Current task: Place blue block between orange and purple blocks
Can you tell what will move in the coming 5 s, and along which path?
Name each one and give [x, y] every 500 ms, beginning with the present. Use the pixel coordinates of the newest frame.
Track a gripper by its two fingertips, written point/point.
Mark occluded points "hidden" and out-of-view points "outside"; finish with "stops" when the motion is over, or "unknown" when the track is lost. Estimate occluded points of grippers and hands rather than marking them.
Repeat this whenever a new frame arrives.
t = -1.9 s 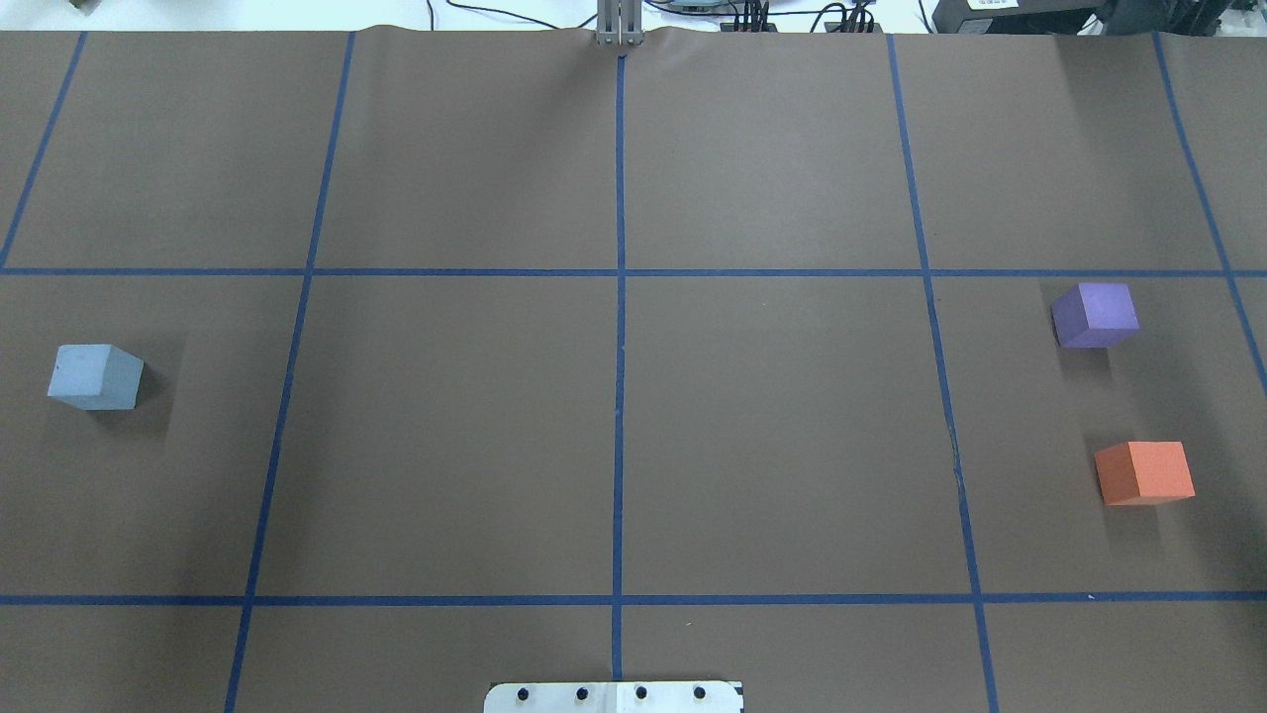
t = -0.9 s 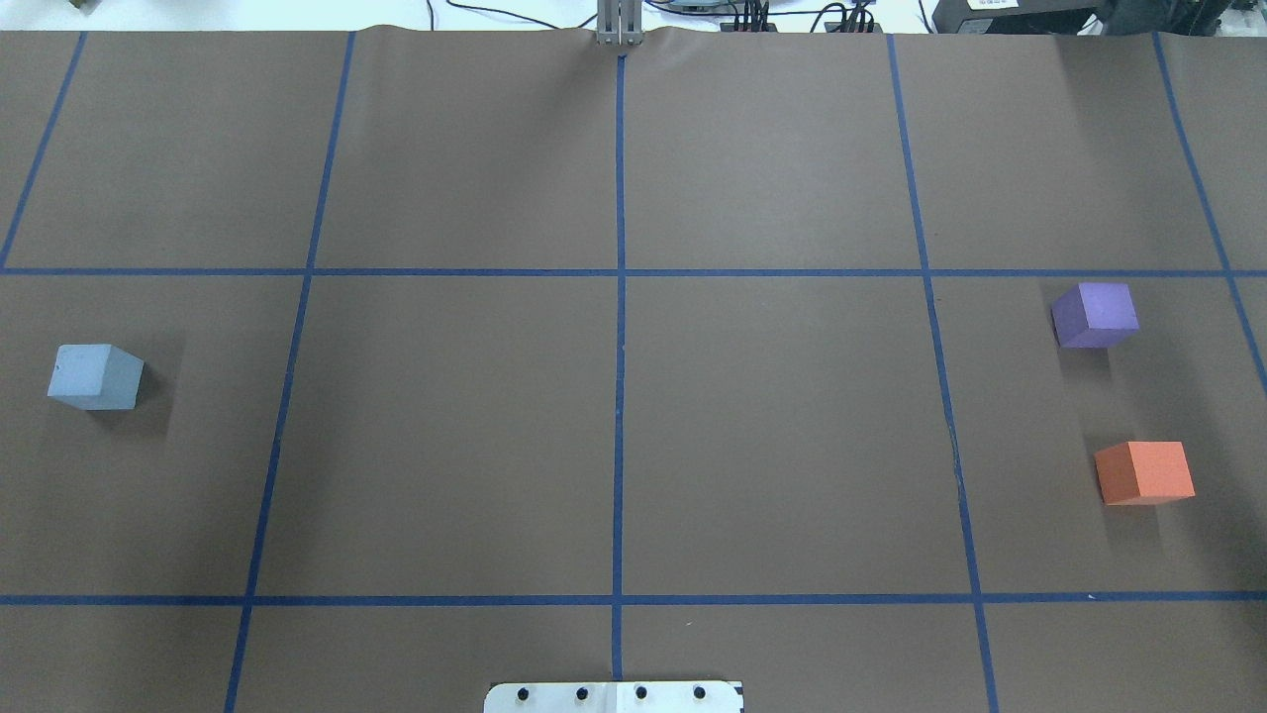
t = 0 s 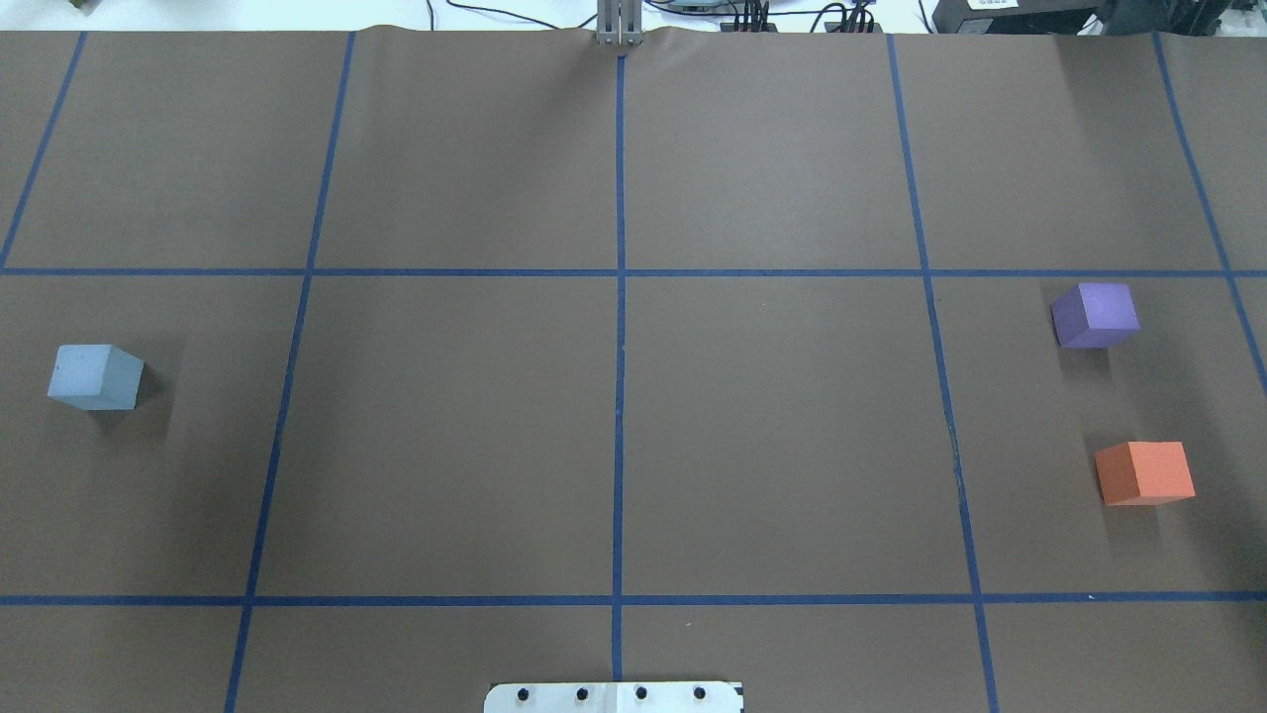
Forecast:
light blue block: [95, 376] [95, 376] [95, 376] [100, 374] [114, 368] [198, 344] [384, 336] [549, 385] [607, 399] [618, 402] [618, 402]
robot's left gripper: outside outside/[34, 312] [32, 352]/[106, 355] [49, 377]/[122, 385] [83, 381]/[127, 387] [170, 326]/[211, 334] [361, 337]/[406, 342] [545, 397]/[590, 397] [596, 415]/[641, 415] [577, 374]/[654, 373] [423, 311]/[506, 325]

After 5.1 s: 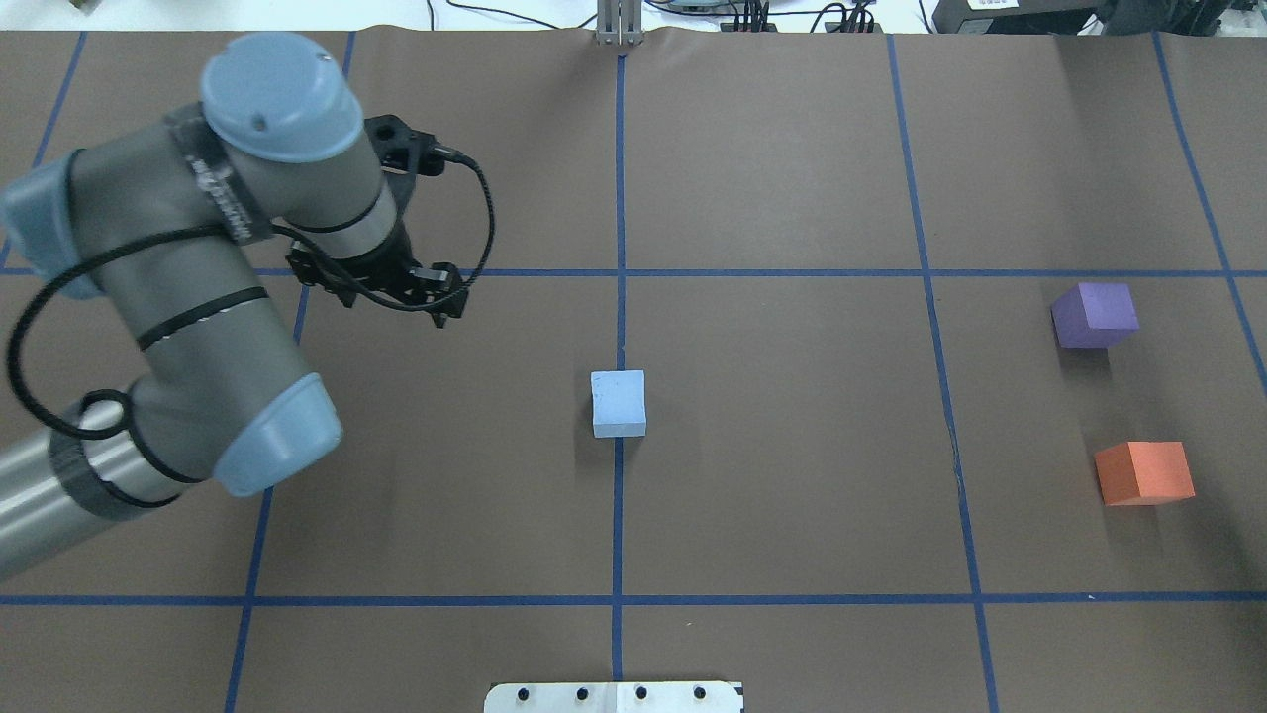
light blue block: [618, 402] [618, 402] [618, 402] [618, 402] [618, 402] [617, 402] [621, 401] [694, 363] [831, 313] [973, 293] [1085, 330]
robot's left gripper: [361, 300]/[444, 320] [45, 250]/[123, 288] outside outside outside outside outside outside stops
robot's right gripper: outside [1123, 299]/[1198, 291] [876, 327]/[958, 325] [672, 352]/[755, 347] [592, 374]/[669, 368] [583, 396]/[655, 389] [594, 401]/[640, 397] [651, 364]/[698, 361] [853, 284]/[902, 277] [1085, 283]/[1134, 275] [1128, 323]/[1174, 323]

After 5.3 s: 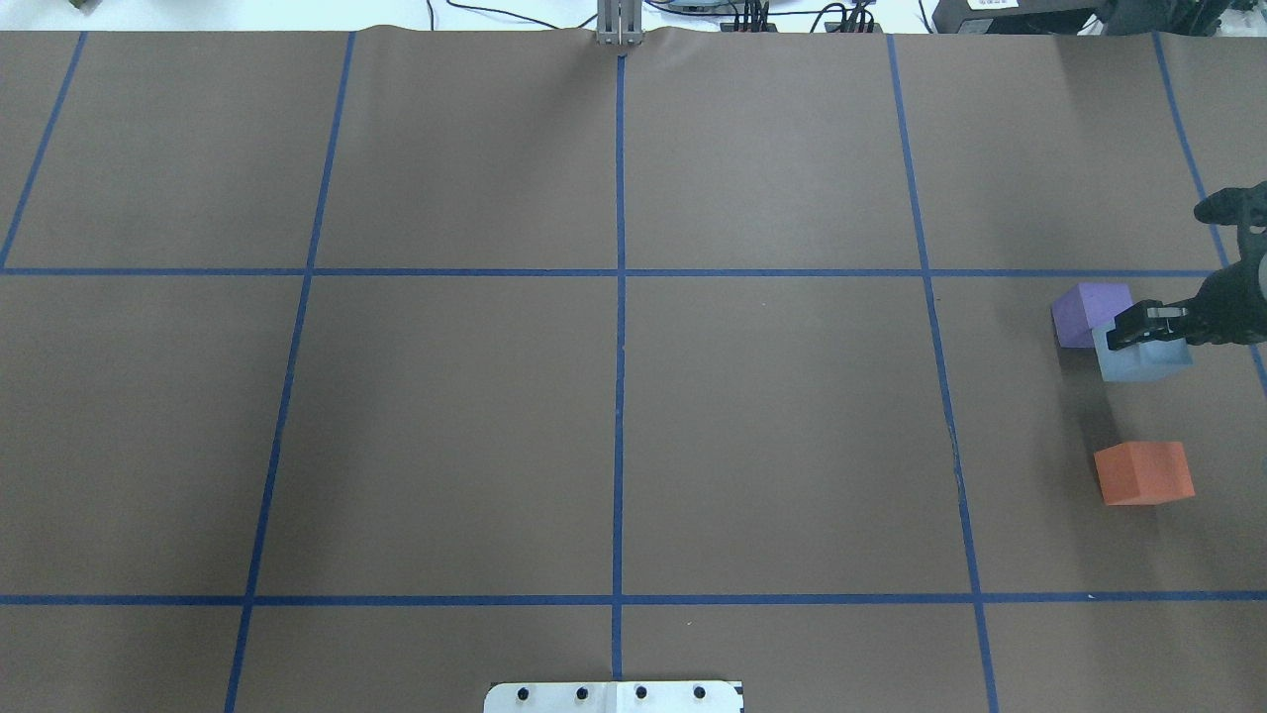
light blue block: [1142, 349] [1129, 392] stops
robot's right gripper: [1111, 350]/[1155, 351] [1105, 386]/[1149, 387] [1102, 389]/[1146, 390] [1098, 381]/[1169, 379] [1240, 340]/outside outside outside stops

